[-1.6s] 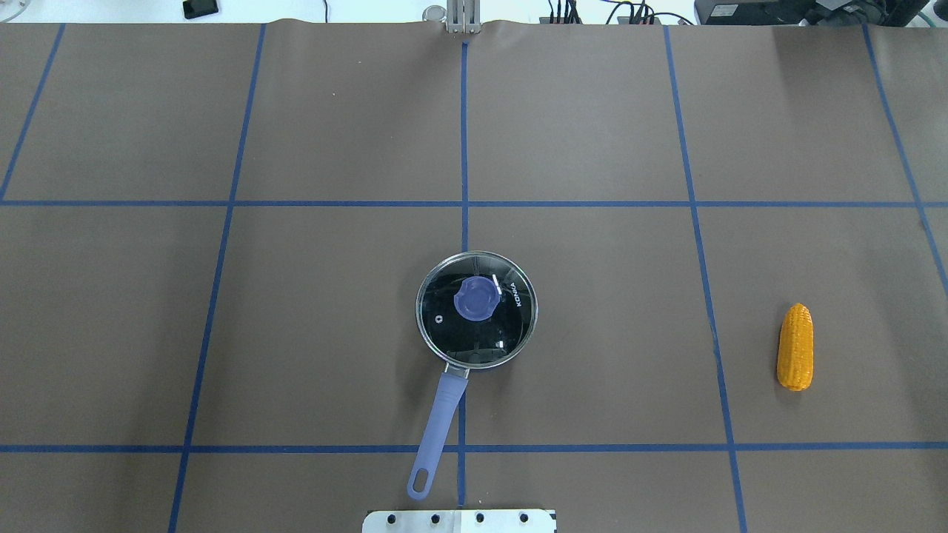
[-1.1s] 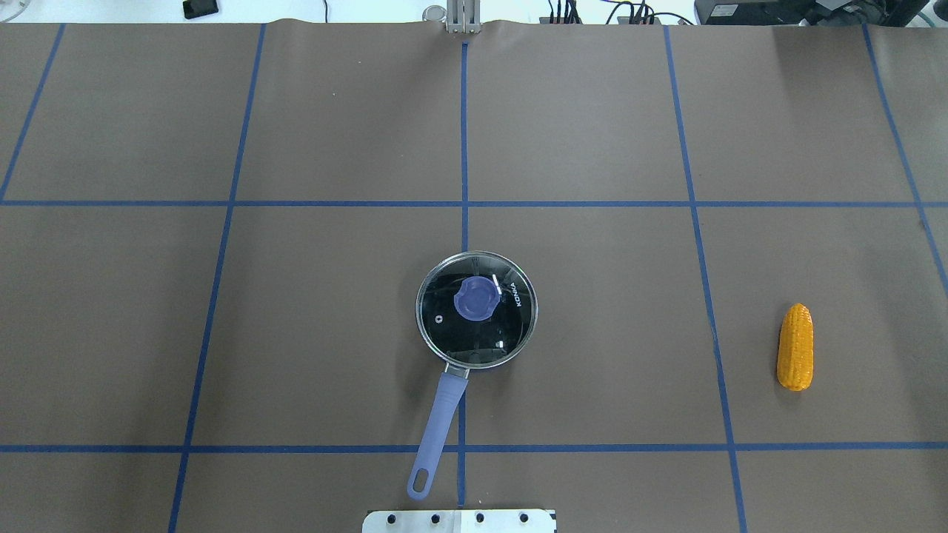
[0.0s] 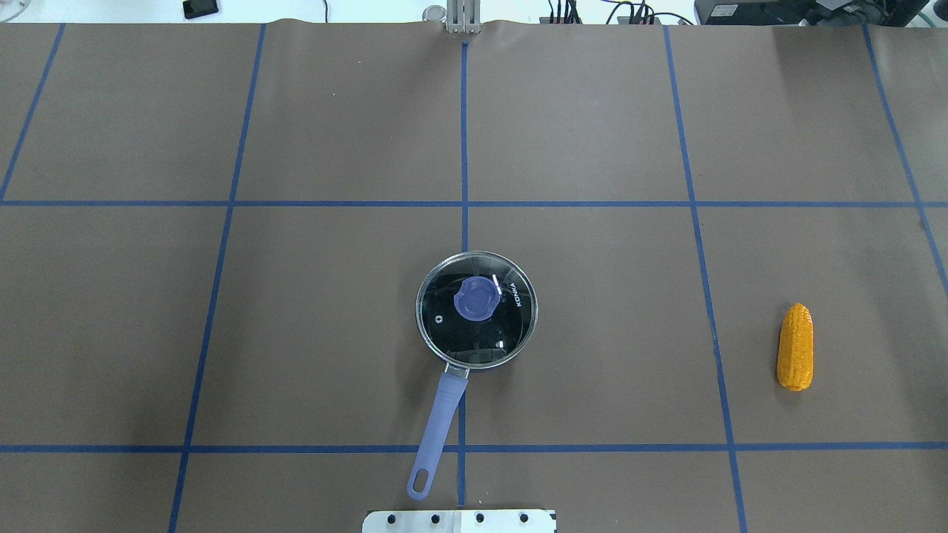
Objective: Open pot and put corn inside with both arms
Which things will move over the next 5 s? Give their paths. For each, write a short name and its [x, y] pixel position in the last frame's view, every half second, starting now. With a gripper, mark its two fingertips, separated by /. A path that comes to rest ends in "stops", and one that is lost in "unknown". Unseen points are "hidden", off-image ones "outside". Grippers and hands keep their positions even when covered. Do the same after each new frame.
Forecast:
robot's left gripper: outside outside [29, 158]/[72, 177] [230, 198]/[283, 210] [375, 250]/[440, 257] [438, 264]/[502, 268] [449, 282]/[513, 287] [449, 293]/[512, 299] [448, 294]/[510, 300] [449, 295]/[508, 300] [458, 296]/[502, 300]
robot's right gripper: outside outside [941, 196]/outside [918, 197]/outside stops

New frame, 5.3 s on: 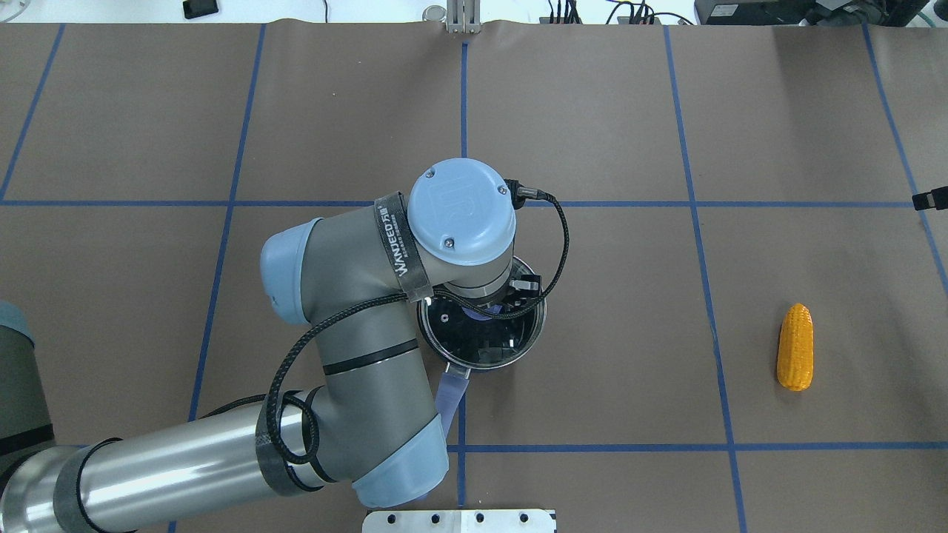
glass lid with blue knob: [483, 309] [413, 286] [274, 266] [179, 268] [123, 288] [128, 292] stops
robot's left gripper: [462, 294]/[507, 299] [413, 276]/[458, 285] [247, 238]/[287, 257] [109, 254]/[139, 280] [97, 269]/[121, 294] [102, 271]/[124, 296] [71, 245]/[106, 278] outside outside outside outside
robot's right gripper: [919, 196]/outside [919, 196]/outside [919, 197]/outside [920, 198]/outside [920, 198]/outside [920, 198]/outside [920, 198]/outside [919, 198]/outside [904, 196]/outside [869, 250]/[926, 246] [814, 314]/[872, 314]

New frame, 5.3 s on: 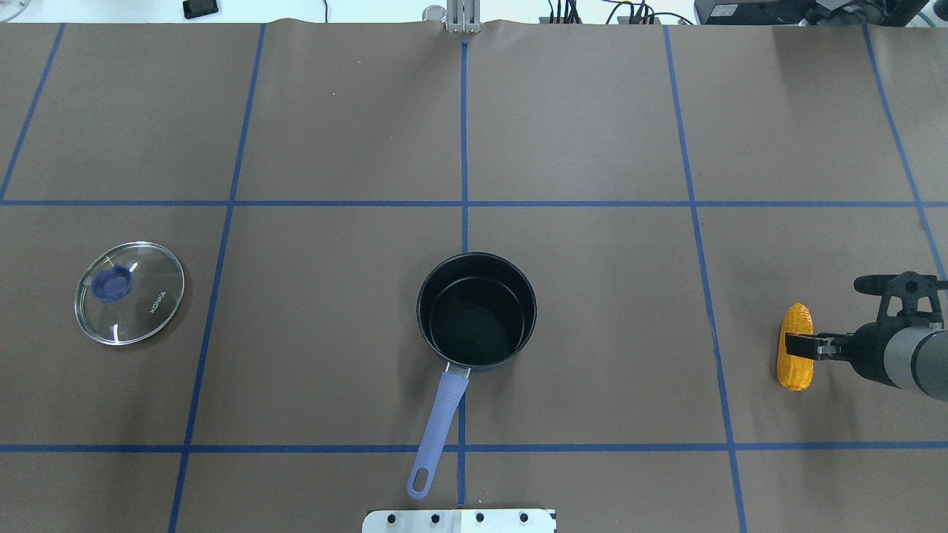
yellow corn cob: [795, 348] [798, 348] [774, 338] [738, 312] [595, 265] [498, 297] [495, 314] stops
robot's right gripper: [789, 335]/[845, 335] [781, 339]/[819, 338] [764, 331]/[784, 331] [687, 279]/[708, 280] [568, 239]/[591, 242] [488, 275]/[513, 279] [459, 277]/[518, 285] [548, 183]/[610, 185] [711, 131]/[773, 121] [870, 151]/[931, 140] outside

